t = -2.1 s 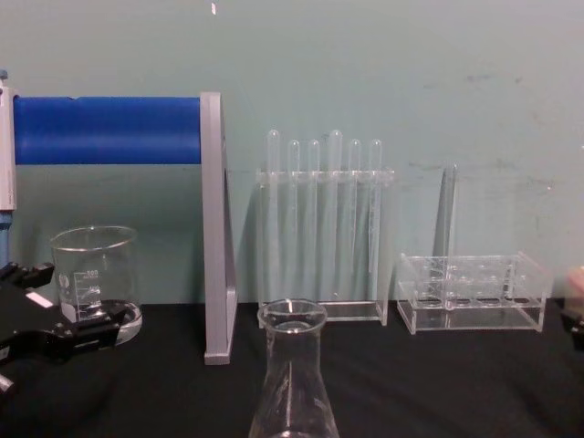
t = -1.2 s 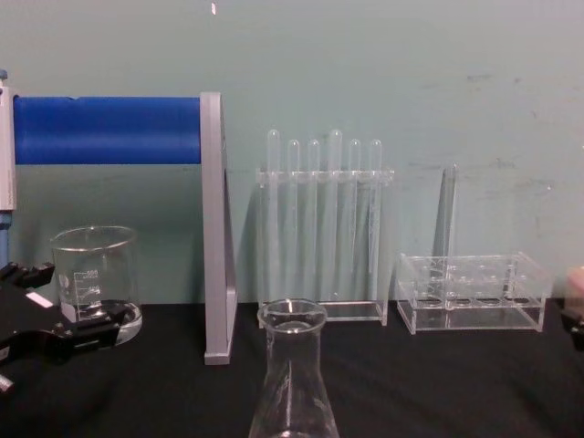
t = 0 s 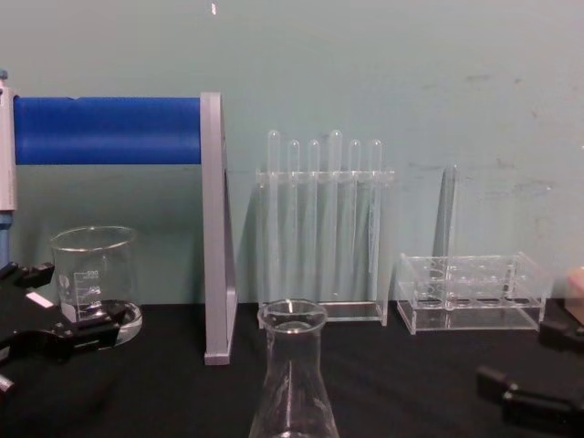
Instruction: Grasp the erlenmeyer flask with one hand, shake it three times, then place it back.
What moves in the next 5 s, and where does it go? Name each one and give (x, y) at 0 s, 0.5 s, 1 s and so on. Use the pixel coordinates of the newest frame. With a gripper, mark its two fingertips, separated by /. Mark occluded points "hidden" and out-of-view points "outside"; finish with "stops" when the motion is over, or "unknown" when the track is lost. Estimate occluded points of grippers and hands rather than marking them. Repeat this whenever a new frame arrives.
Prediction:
glass erlenmeyer flask: (294, 413) (294, 413) (294, 413) (294, 413) (294, 413) (294, 413) (294, 413) (294, 413) (297, 412) (320, 376) (344, 341)
robot's right gripper: (482, 374)/(542, 328) (407, 400)/(461, 345) (336, 406)/(390, 343) (292, 388)/(349, 329) (263, 379)/(321, 324) (246, 365)/(305, 315) (242, 360)/(301, 311) (250, 351)/(292, 317) (261, 342)/(288, 321) (295, 289)/(323, 272) (312, 260)/(340, 244)

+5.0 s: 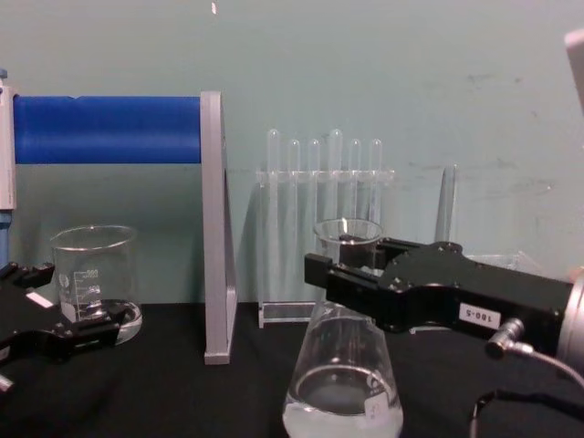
glass erlenmeyer flask: (344, 341) (343, 341) (286, 378) (315, 356) (345, 335) (445, 289) (480, 283) (428, 299) (344, 323) (367, 309) (450, 277)
robot's right gripper: (312, 260)/(340, 244) (311, 260)/(339, 245) (246, 293)/(278, 273) (193, 321)/(228, 295) (313, 254)/(342, 240) (421, 216)/(450, 207) (476, 209)/(506, 201) (407, 220)/(436, 211) (304, 245)/(335, 233) (336, 232)/(366, 222) (436, 199)/(466, 193)

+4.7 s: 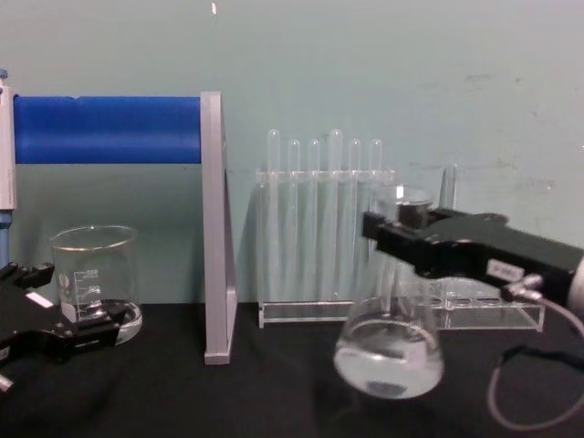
glass erlenmeyer flask: (393, 296) (488, 265) (446, 278) (404, 290) (325, 322) (339, 321) (410, 291) (468, 278) (465, 280) (422, 294) (387, 313)
robot's right gripper: (370, 218)/(400, 209) (475, 191)/(505, 185) (517, 190)/(548, 185) (421, 205)/(450, 198) (294, 238)/(325, 226) (294, 246)/(325, 233) (387, 215)/(416, 205) (452, 206)/(481, 198) (458, 207)/(488, 199) (392, 221)/(421, 212) (361, 235)/(390, 225)

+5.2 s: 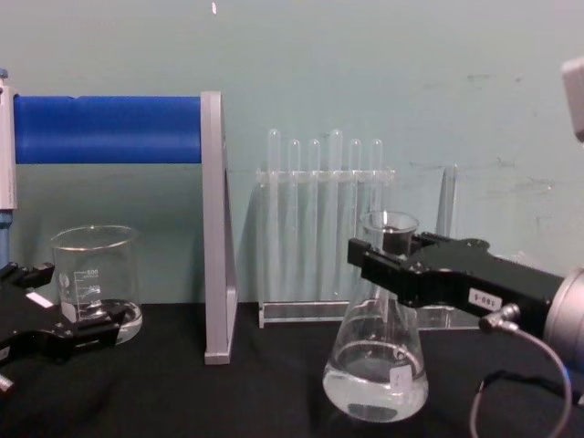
glass erlenmeyer flask: (380, 320) (370, 346) (366, 359) (366, 365) stops
robot's right gripper: (355, 245)/(384, 235) (346, 271)/(374, 260) (342, 285)/(370, 275) (341, 294)/(369, 283) (340, 295)/(368, 284) (328, 300)/(380, 280) (323, 304)/(386, 279) (351, 329)/(409, 295) (415, 319)/(471, 281) (465, 258)/(536, 238) (475, 283)/(548, 260)

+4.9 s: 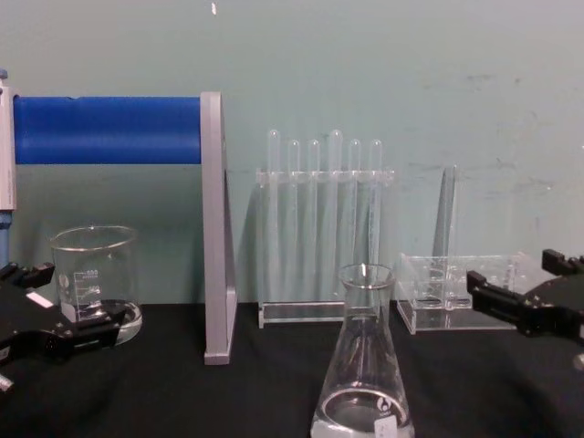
robot's right gripper: (474, 278)/(547, 256) (477, 292)/(550, 266) stops

